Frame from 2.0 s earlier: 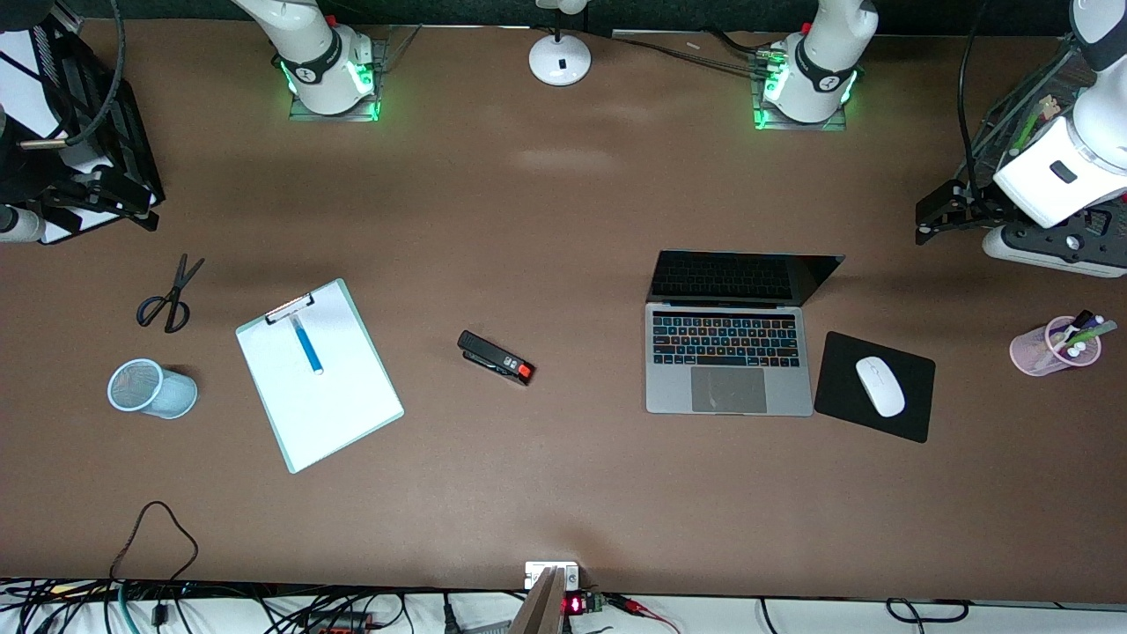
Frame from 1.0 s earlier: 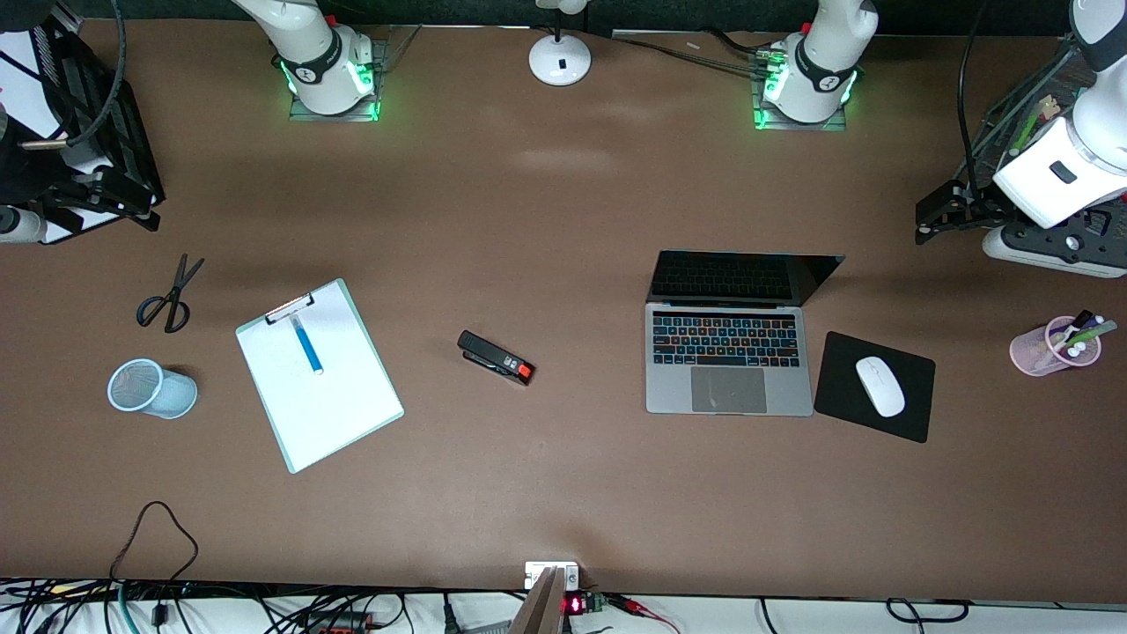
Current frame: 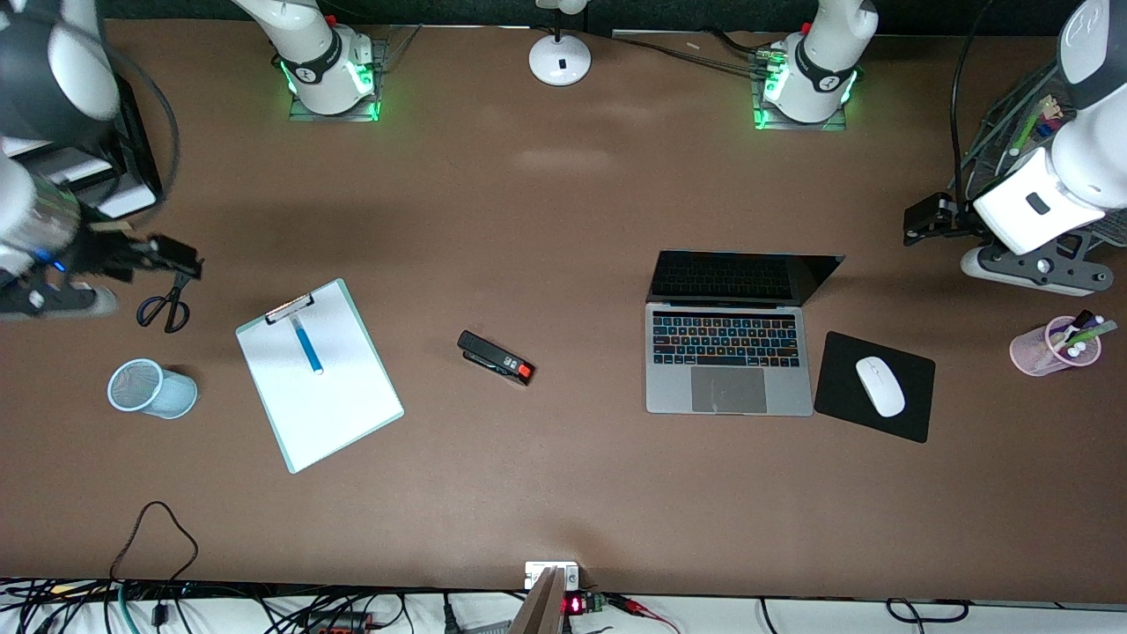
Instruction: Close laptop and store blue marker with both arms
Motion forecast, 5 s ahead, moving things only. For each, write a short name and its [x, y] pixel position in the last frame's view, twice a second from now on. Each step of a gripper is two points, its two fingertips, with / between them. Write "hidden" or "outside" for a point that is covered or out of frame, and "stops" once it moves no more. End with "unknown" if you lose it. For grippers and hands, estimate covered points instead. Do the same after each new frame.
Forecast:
silver laptop: [733, 333] [733, 333] [733, 333] [733, 333] [733, 333] [733, 333] [733, 333] [733, 334] [733, 340] [732, 351] [731, 358]
robot's left gripper: [906, 239]/[975, 252] [906, 255]/[943, 262] [920, 254]/[923, 254] [863, 235]/[867, 236] [809, 217]/[813, 217] [762, 213]/[765, 214] [745, 232]/[748, 232] [743, 247]/[746, 247] [746, 268]/[747, 268] [744, 291]/[745, 291] [752, 338]/[753, 338]
robot's right gripper: [124, 271]/[188, 269] [185, 328]/[242, 313] [235, 350]/[285, 329] [259, 358]/[294, 339] [277, 368]/[301, 352] [288, 370]/[308, 356] [293, 371]/[312, 358] [295, 370]/[311, 359] [301, 369]/[316, 359] stops

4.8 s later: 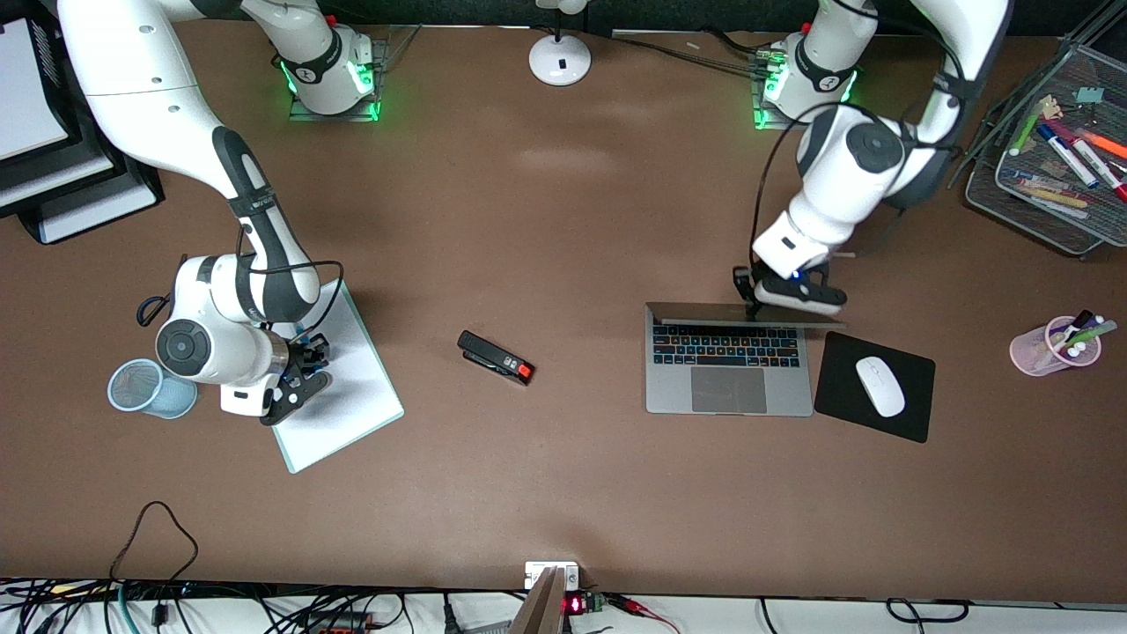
blue marker: [306, 343] [301, 342] [291, 341] [257, 340] [204, 342] [163, 349] [108, 359] [85, 367] [102, 372] [120, 379] [137, 386]
robot's left gripper: [746, 312]/[747, 312] [748, 355]/[749, 355] [746, 381]/[746, 382] [737, 396]/[738, 396] [736, 399]/[737, 399] [736, 399]/[737, 399] [735, 398]/[737, 399] [735, 396]/[740, 397] [758, 353]/[774, 357] [787, 287]/[848, 298] [806, 261]/[875, 272]
robot's right gripper: [304, 369]/[316, 360] [306, 369]/[313, 364] [290, 367]/[298, 362] [263, 367]/[272, 361] [213, 353]/[221, 344] [178, 358]/[185, 348] [110, 368]/[117, 357] [99, 375]/[106, 364] [102, 376]/[109, 366] [114, 377]/[120, 368] [129, 381]/[135, 371]

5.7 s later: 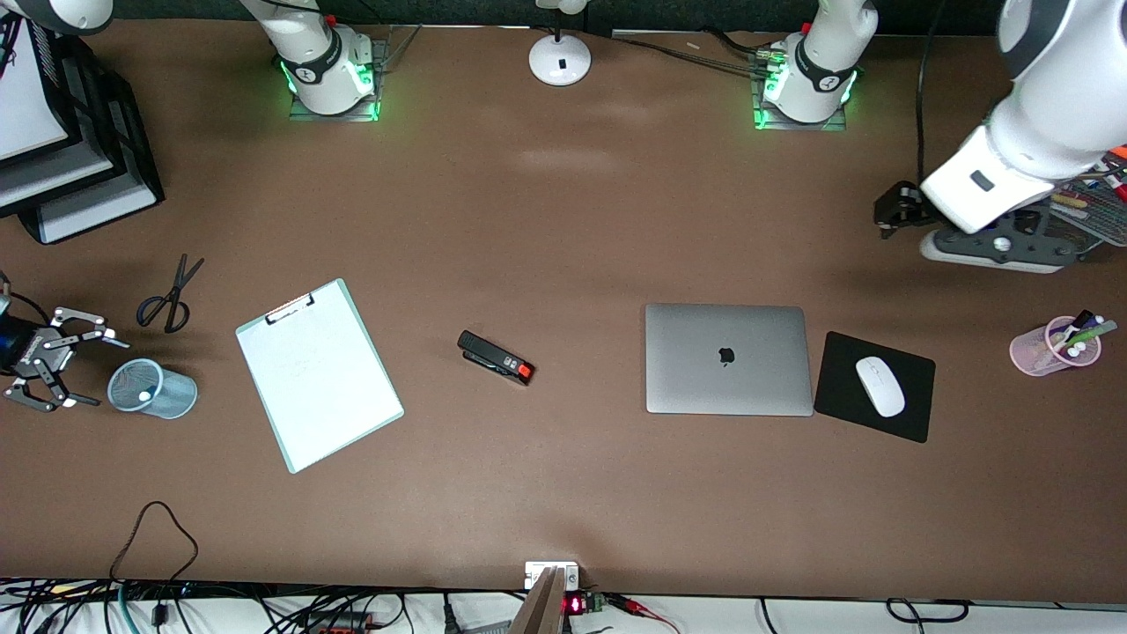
robot's left gripper: [885, 233]/[958, 242] [926, 230]/[996, 244] [924, 188]/[995, 204] [943, 204]/[1018, 219] stops
robot's right gripper: [96, 399]/[126, 347] [93, 418]/[127, 361] [94, 399]/[142, 345] [122, 349]/[182, 307] [105, 262]/[173, 238] [58, 216]/[135, 205] [24, 212]/[104, 211] [25, 212]/[104, 212] [55, 200]/[130, 208] [73, 195]/[147, 203] [70, 194]/[143, 203]

